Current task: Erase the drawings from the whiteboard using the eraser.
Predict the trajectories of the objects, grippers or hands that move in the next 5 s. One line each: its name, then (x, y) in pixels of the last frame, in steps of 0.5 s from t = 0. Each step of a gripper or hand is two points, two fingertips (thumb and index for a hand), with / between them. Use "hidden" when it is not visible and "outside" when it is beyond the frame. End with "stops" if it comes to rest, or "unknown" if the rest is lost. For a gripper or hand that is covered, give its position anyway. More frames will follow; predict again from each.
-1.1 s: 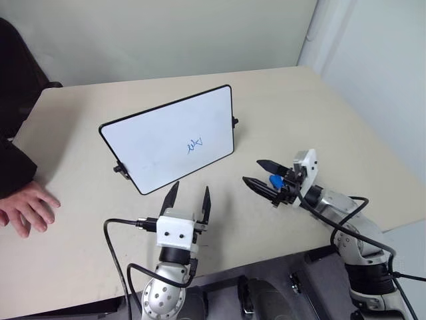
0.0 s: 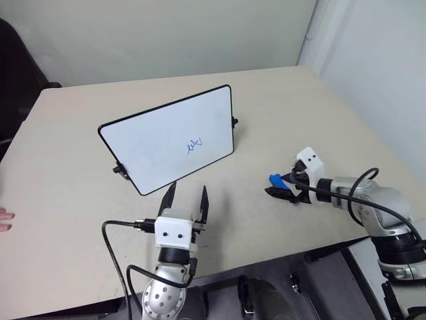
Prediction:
blue eraser: (280, 183) (282, 184) (282, 184) (275, 180) (256, 167) (223, 154) (186, 151) (187, 148) (196, 160) (192, 140) (187, 152)
left gripper: (176, 181)/(204, 185) (174, 182)/(203, 186) (173, 183)/(202, 186) (172, 183)/(201, 186) (171, 185)/(200, 187) (166, 187)/(196, 189) (155, 191)/(185, 190) (153, 191)/(183, 189) (155, 191)/(185, 189) (157, 190)/(187, 189) (158, 189)/(188, 188)
right gripper: (264, 189)/(280, 177) (268, 191)/(284, 179) (272, 194)/(288, 182) (268, 189)/(281, 179) (251, 175)/(261, 169) (220, 163)/(228, 159) (184, 159)/(192, 155) (185, 155)/(193, 151) (195, 165)/(202, 161) (191, 148)/(199, 144) (187, 160)/(194, 156)
human hand: (5, 210)/(15, 215) (3, 214)/(11, 220) (3, 218)/(7, 227) (3, 219)/(5, 229) outside outside outside outside outside outside outside

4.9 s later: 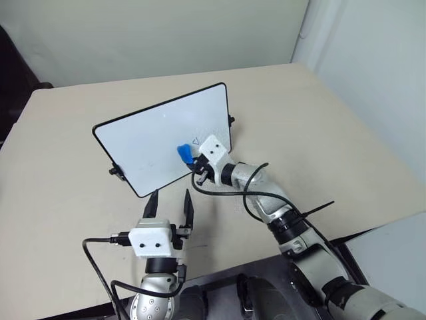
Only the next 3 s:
blue eraser: (186, 154) (194, 146) (214, 139) (176, 147) (183, 136) (205, 128) (246, 151)
right gripper: (185, 162)/(192, 158) (192, 153)/(200, 149) (212, 145)/(220, 141) (175, 155)/(182, 151) (182, 143)/(190, 139) (203, 136)/(211, 132) (243, 159)/(252, 155)

